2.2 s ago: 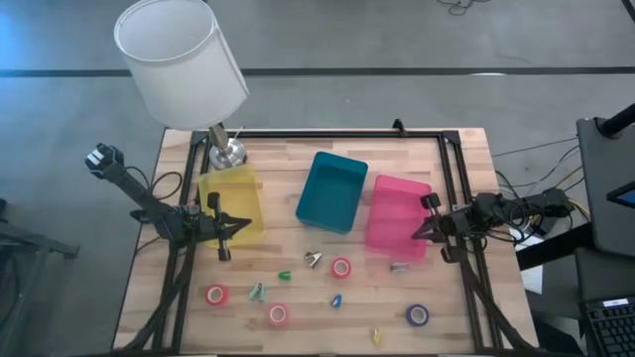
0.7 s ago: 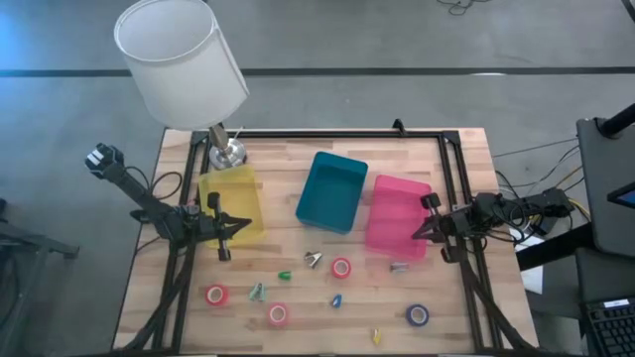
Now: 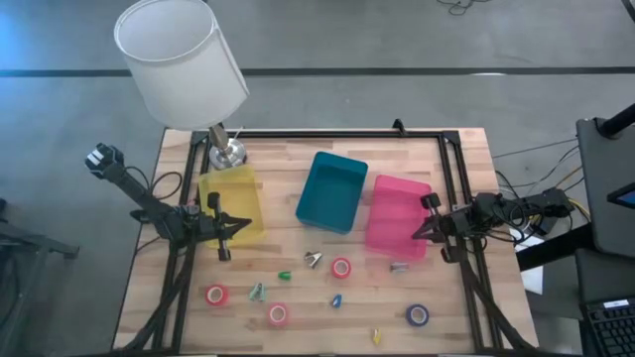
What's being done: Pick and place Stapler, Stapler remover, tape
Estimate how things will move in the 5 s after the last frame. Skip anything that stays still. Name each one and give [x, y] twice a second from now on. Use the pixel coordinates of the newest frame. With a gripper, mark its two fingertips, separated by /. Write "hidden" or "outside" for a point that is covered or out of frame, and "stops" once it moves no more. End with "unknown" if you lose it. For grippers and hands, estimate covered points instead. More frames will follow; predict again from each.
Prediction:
robot's right gripper: [413, 238]/[413, 238] [413, 238]/[413, 238] [413, 238]/[413, 238] [408, 227]/[408, 227] stops

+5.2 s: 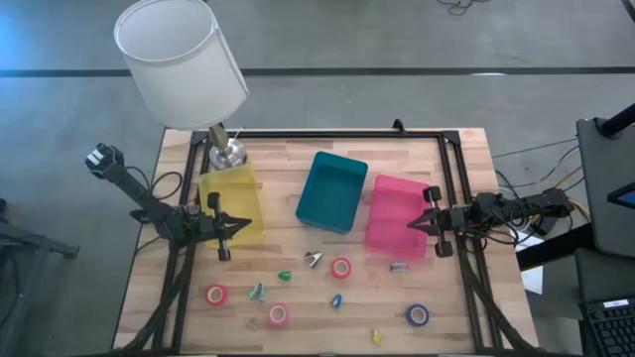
robot's left gripper: [251, 221]/[251, 222] [252, 229]/[252, 230] [252, 227]/[252, 228] [252, 227]/[252, 227] [252, 232]/[253, 232] [252, 232]/[253, 232] [252, 232]/[253, 232] [252, 232]/[252, 232] [252, 236]/[252, 237] [258, 239]/[257, 252] [281, 265]/[279, 279]
robot's right gripper: [408, 226]/[408, 226] [408, 226]/[408, 226] [408, 226]/[408, 226] [408, 226]/[408, 226] [408, 226]/[408, 226] [416, 219]/[416, 219] [425, 205]/[425, 204] [430, 205]/[431, 199] [416, 213]/[416, 201] [391, 221]/[390, 208] [376, 224]/[374, 211]

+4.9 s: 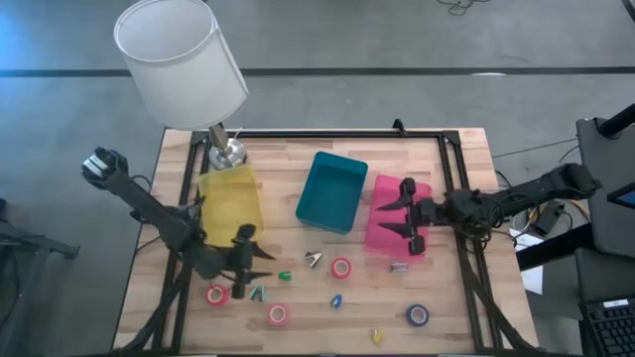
small green stapler: [285, 276] [285, 276] [285, 276] [285, 276] [287, 273] [299, 248] stops
robot's left gripper: [275, 259]/[273, 273] [289, 267]/[287, 280] [283, 268]/[281, 280] [283, 268]/[281, 280] [284, 267]/[283, 273] [285, 268]/[285, 270] [299, 245]/[298, 257] [296, 237]/[297, 250] [295, 237]/[297, 249] [296, 237]/[298, 249] [301, 241]/[302, 253]
robot's right gripper: [377, 223]/[376, 211] [371, 226]/[370, 214] [368, 228]/[367, 216] [367, 228]/[365, 218] stops

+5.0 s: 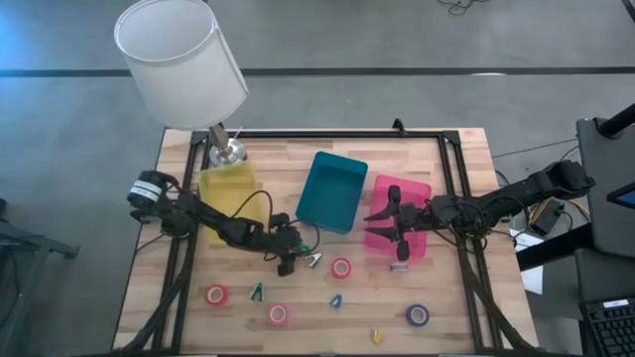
small green stapler: [303, 249] [303, 247] [303, 245] [275, 226] [242, 202] [232, 199] [235, 196] hidden hidden hidden hidden
robot's left gripper: [301, 241]/[302, 253] [300, 243]/[301, 248] [300, 242]/[301, 245] [276, 225]/[277, 228] [230, 196]/[232, 199] [228, 199]/[231, 202] [230, 193]/[238, 198] [236, 187]/[245, 194] [264, 190]/[269, 201] [287, 210]/[286, 223] [296, 213]/[294, 226]
robot's right gripper: [364, 228]/[364, 221] [364, 228]/[364, 222] [364, 228]/[364, 222] [364, 227]/[364, 223] [364, 228]/[364, 222] [364, 227]/[364, 223] [364, 228]/[364, 222] [364, 228]/[364, 222] [364, 227]/[364, 222] [365, 224]/[365, 217] [353, 246]/[350, 234]

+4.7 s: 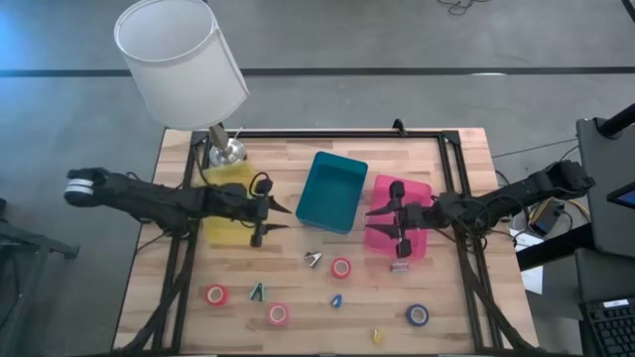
small blue stapler: [336, 300] [336, 300] [336, 300] hidden hidden hidden hidden [332, 297] [329, 297] [325, 298] [322, 299]
robot's right gripper: [366, 224]/[365, 215] [343, 270]/[337, 260] [342, 306]/[336, 298] [343, 308]/[338, 302] [339, 300]/[335, 295] [338, 300]/[334, 297] [339, 299]/[334, 295] [340, 297]/[335, 293] [335, 298]/[331, 294] [332, 297]/[328, 292] [327, 299]/[321, 292]

